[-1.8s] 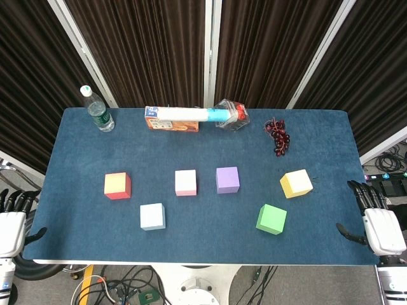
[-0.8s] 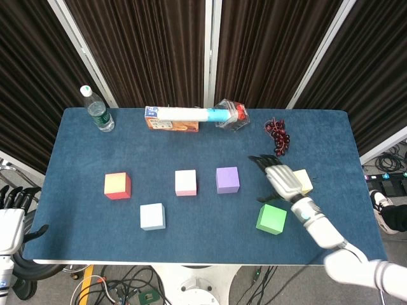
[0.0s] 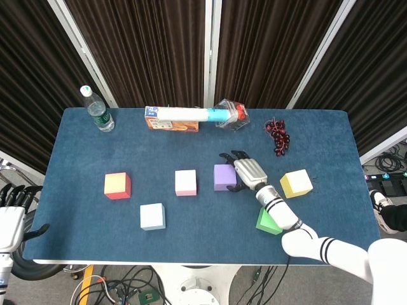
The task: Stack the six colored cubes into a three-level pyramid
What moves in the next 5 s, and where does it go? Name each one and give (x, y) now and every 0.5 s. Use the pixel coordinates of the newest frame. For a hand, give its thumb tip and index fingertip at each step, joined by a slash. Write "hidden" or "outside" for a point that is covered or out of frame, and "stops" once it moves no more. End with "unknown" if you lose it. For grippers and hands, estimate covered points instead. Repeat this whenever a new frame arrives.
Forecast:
purple cube: (225, 177) (212, 179) (205, 182) (203, 182) stops
left robot hand: (49, 224)/(43, 187) (50, 225)/(43, 187) (48, 225)/(42, 187) (48, 225)/(42, 187) (48, 226)/(41, 188) (50, 222)/(45, 184) (52, 221)/(49, 183) (51, 221)/(48, 184) (52, 221)/(49, 184) (66, 220)/(67, 182) (107, 226)/(117, 190)
right robot hand: (227, 187)/(219, 154) (215, 189)/(207, 157) (207, 191)/(200, 159) (205, 191)/(197, 159) (202, 191)/(195, 159) (203, 191)/(196, 159) (211, 191)/(203, 158) (207, 193)/(198, 160) (203, 194)/(194, 162) (208, 190)/(198, 156) (258, 178)/(255, 139)

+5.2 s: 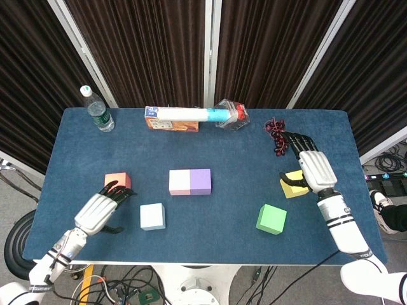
light blue cube: (153, 217) (153, 217) (155, 212) (154, 195) (149, 180) (151, 179) (153, 179) stops
left robot hand: (123, 229)/(137, 194) (141, 233)/(155, 198) (149, 225)/(159, 197) (147, 209)/(158, 180) (143, 193)/(153, 166) (145, 191)/(157, 164) (147, 190)/(159, 164) (144, 191)/(160, 164) (145, 188)/(163, 160) (147, 186)/(160, 161) (151, 188)/(161, 163)
right robot hand: (280, 173)/(281, 132) (288, 176)/(291, 137) (292, 177)/(295, 138) (298, 177)/(304, 137) (301, 177)/(308, 137) (303, 177)/(310, 137) (304, 177)/(312, 137) (304, 177)/(313, 137) (306, 177)/(314, 137) stops

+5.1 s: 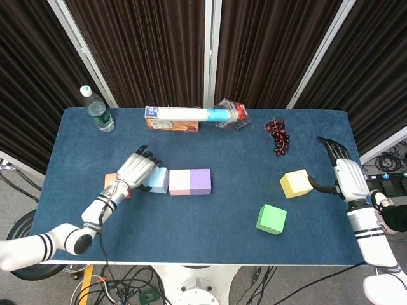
light blue cube: (156, 180) (158, 182) (161, 181) (161, 180) (163, 180) stops
left robot hand: (151, 188)/(162, 163) (154, 191)/(163, 166) (158, 190)/(166, 164) (158, 188)/(167, 163) (160, 189)/(169, 164) (162, 189)/(171, 164) stops
right robot hand: (308, 177)/(317, 137) (310, 177)/(320, 138) (313, 178)/(323, 139) (314, 178)/(325, 139) (315, 178)/(326, 139) stops

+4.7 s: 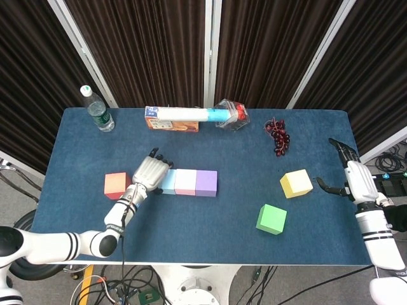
red cube: (118, 186) (118, 186) (118, 186) (118, 186) (118, 186) (118, 186) (118, 186) (118, 186) (117, 186) (136, 177) (163, 172)
left robot hand: (163, 191)/(173, 165) (163, 191)/(173, 164) (163, 191)/(174, 164) (163, 192)/(176, 163) (161, 192)/(175, 160) (133, 192)/(143, 156) (122, 196)/(129, 161) (121, 200)/(129, 165) (121, 197)/(127, 169) (139, 189)/(146, 159) (164, 186)/(176, 154)

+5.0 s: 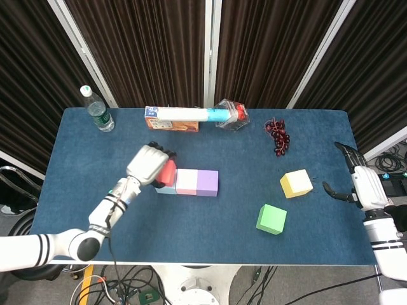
red cube: (163, 172) (170, 173) (174, 174) stops
left robot hand: (164, 186)/(176, 154) (172, 185)/(184, 154) (178, 186)/(190, 154) (177, 187)/(192, 152) (174, 187)/(192, 154) (177, 186)/(193, 153) (179, 186)/(193, 152) (179, 186)/(193, 152) (178, 187)/(193, 153) (174, 187)/(189, 149) (131, 182)/(135, 140)
right robot hand: (323, 182)/(335, 142) (326, 182)/(338, 143) (328, 182)/(340, 143) (329, 182)/(342, 143) (328, 182)/(341, 143) (330, 182)/(343, 143) (330, 182)/(344, 142) (330, 181)/(344, 142) (330, 181)/(344, 142) (327, 185)/(336, 147) (317, 196)/(316, 155)

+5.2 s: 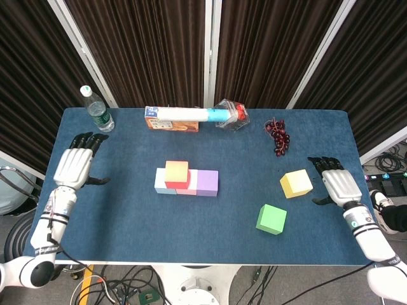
yellow cube: (296, 184) (296, 183) (294, 182) (292, 181) (282, 178) (252, 173) (222, 172) (211, 172) (208, 175) stops
left robot hand: (110, 179)/(108, 137) (108, 184)/(107, 141) (105, 184)/(103, 141) (103, 184)/(100, 140) (102, 183)/(100, 140) (102, 186)/(101, 143) (100, 186)/(99, 143) (98, 187)/(96, 144) (95, 187)/(92, 144) (93, 185)/(89, 142) (90, 189)/(85, 147)
right robot hand: (312, 200)/(308, 158) (305, 197)/(298, 159) (299, 192)/(292, 158) (296, 191)/(290, 165) (286, 189)/(282, 161) (256, 184)/(252, 155) (227, 182)/(222, 154) (216, 183)/(210, 155) (217, 188)/(206, 149) (220, 190)/(199, 153) (219, 189)/(198, 156)

